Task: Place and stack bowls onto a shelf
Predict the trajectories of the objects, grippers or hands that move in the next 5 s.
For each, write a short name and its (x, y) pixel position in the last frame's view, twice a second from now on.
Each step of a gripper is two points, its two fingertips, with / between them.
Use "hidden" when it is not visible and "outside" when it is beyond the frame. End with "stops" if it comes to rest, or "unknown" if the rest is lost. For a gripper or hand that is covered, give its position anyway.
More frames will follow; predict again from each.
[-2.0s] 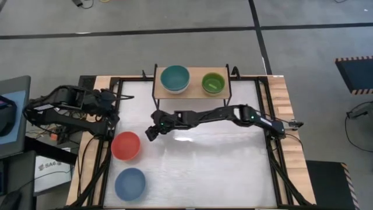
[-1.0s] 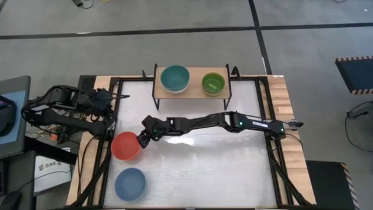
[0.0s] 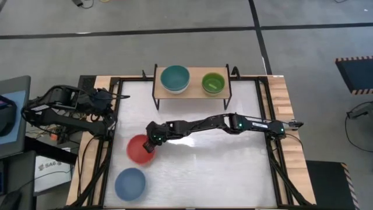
red bowl: (140, 149) (157, 131) (168, 114) (177, 105) (174, 89) (175, 73) (174, 75) stops
robot's left gripper: (114, 106)/(118, 112) (123, 102)/(126, 108) (156, 95)/(159, 102) (168, 95)/(170, 100) (167, 74)/(167, 74) (166, 61)/(166, 61) (164, 66)/(165, 66) (161, 63)/(166, 66) (145, 82)/(150, 86) (137, 143)/(138, 147) (122, 157)/(122, 162)
robot's right gripper: (148, 141)/(148, 141) (166, 119)/(167, 119) (180, 100)/(180, 100) (188, 93)/(188, 92) (189, 87)/(193, 82) (199, 81)/(207, 74) (200, 95)/(208, 88) (200, 114)/(206, 108) (182, 129)/(186, 122) (163, 147)/(166, 141) (143, 168)/(146, 162)

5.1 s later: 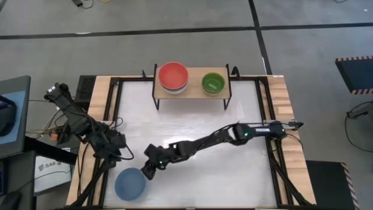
blue bowl: (130, 184) (125, 190) (125, 190) (125, 193) (125, 192) (124, 190) (136, 171) (159, 109) (170, 74) (174, 71) (171, 72)
robot's left gripper: (121, 157)/(121, 161) (123, 160)/(123, 164) (125, 168)/(124, 173) (125, 167)/(124, 171) (125, 170)/(124, 175) (124, 177)/(122, 184) (135, 165)/(135, 165) (152, 98)/(152, 98) (160, 59)/(160, 59) (164, 63)/(165, 64) (157, 52)/(163, 54)
robot's right gripper: (142, 170)/(146, 165) (147, 174)/(151, 169) (147, 166)/(151, 160) (150, 147)/(155, 141) (157, 140)/(162, 133) (159, 137)/(163, 130) (183, 123)/(187, 116) (205, 111)/(211, 103) (209, 104)/(213, 96) (217, 91)/(221, 83) (221, 81)/(226, 74)

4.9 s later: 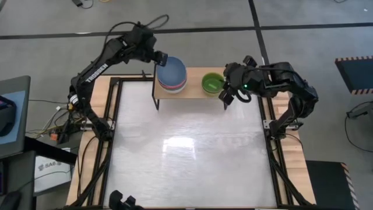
robot's left gripper: (157, 56)/(163, 58) (157, 55)/(162, 57) (155, 49)/(160, 50) (161, 57)/(166, 60) (159, 48)/(164, 52) (158, 88)/(159, 93) (156, 112)/(156, 117) (154, 113)/(154, 113) (152, 122)/(152, 122) (144, 122)/(144, 122) (145, 120)/(145, 120)
robot's right gripper: (221, 81)/(227, 73) (220, 87)/(225, 80) (219, 89)/(225, 82) (218, 91)/(223, 84) (210, 103)/(215, 95) (195, 121)/(196, 119) (210, 116)/(210, 116) (222, 113)/(222, 112) (226, 118)/(226, 118) (236, 119)/(236, 119) (239, 119)/(239, 119)

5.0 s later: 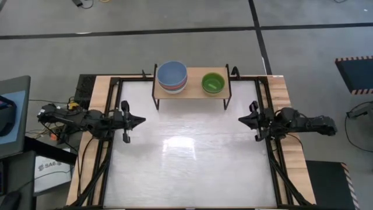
robot's right gripper: (239, 119)/(239, 119) (237, 121)/(236, 120) (235, 122)/(235, 122) (234, 123)/(234, 123) stops

